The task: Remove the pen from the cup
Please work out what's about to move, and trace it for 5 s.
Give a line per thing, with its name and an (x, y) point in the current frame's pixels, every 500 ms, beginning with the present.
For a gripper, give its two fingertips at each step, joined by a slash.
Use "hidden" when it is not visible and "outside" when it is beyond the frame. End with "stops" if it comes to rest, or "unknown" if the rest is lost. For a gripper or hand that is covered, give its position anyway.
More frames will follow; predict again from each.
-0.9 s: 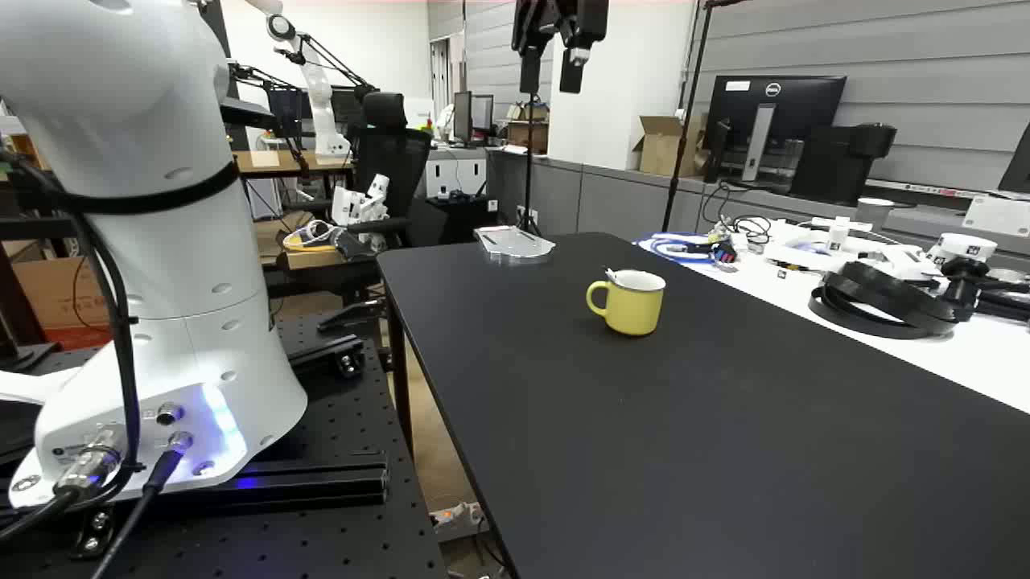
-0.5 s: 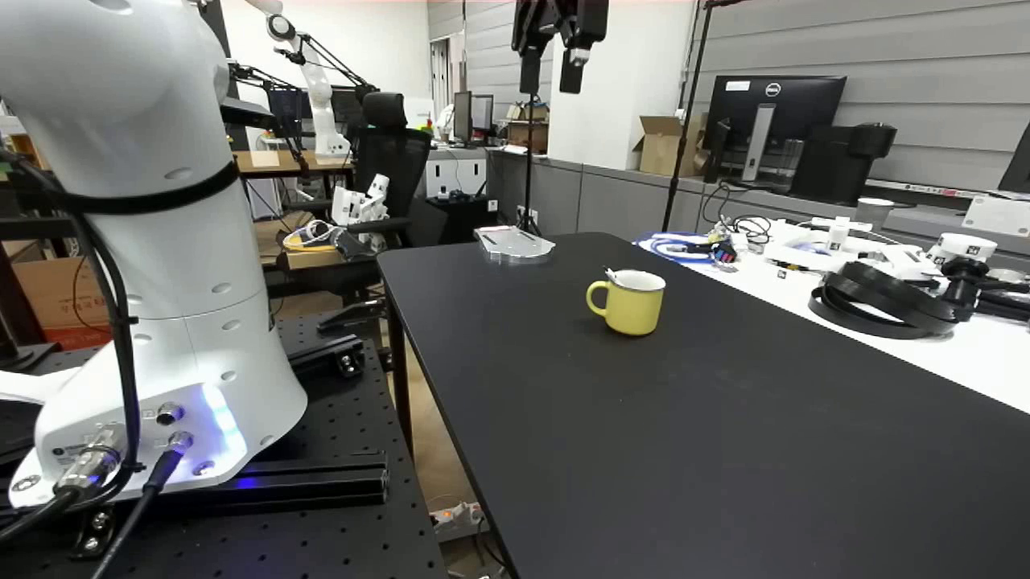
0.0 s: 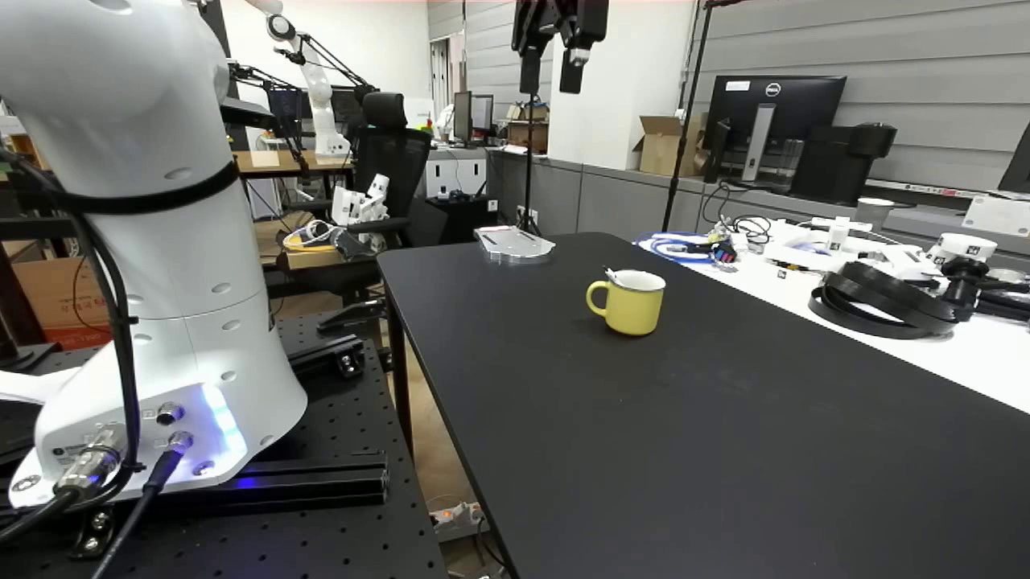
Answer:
gripper: (571, 92)/(533, 93) (571, 92)/(533, 93) (571, 92)/(533, 93) (590, 118)/(551, 115) (640, 145)/(600, 139) (672, 169)/(646, 161) (647, 218)/(641, 205) (629, 239)/(637, 224) (624, 255)/(638, 240) (612, 264)/(629, 249) (605, 275)/(624, 259)

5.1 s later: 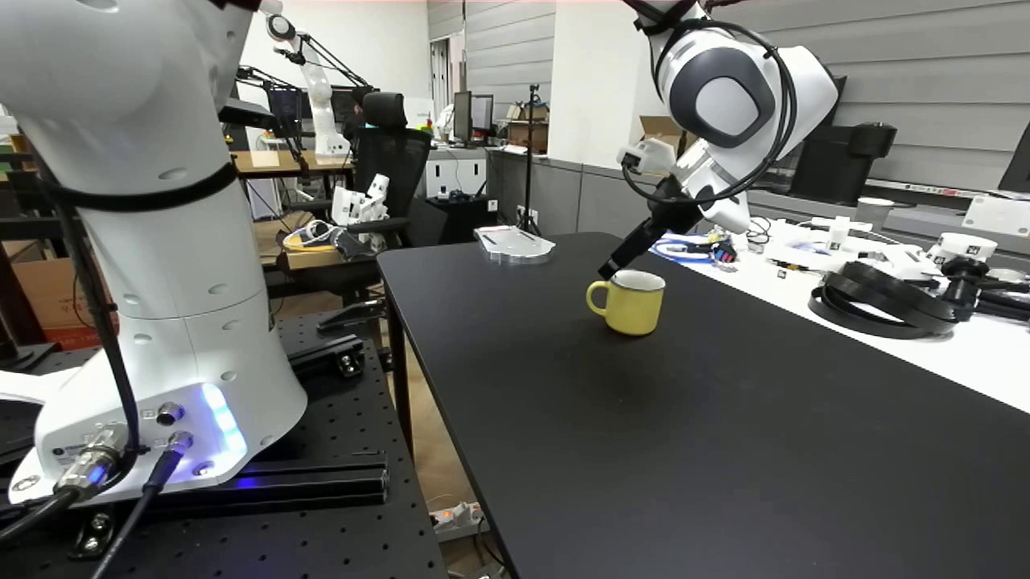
black and white pen: (629, 299) (629, 299) (630, 299) (633, 301) (638, 272) (646, 256) (654, 253) (675, 295) (681, 353) (679, 412) (675, 417)
gripper: (605, 276)/(623, 260) (602, 282)/(618, 267) (607, 285)/(612, 278) (608, 279)/(610, 276) (613, 254)/(615, 251) (618, 202)/(620, 199) (615, 220)/(616, 217) (632, 277)/(633, 273) (636, 337)/(637, 333) (629, 394)/(631, 390) (624, 397)/(631, 382)

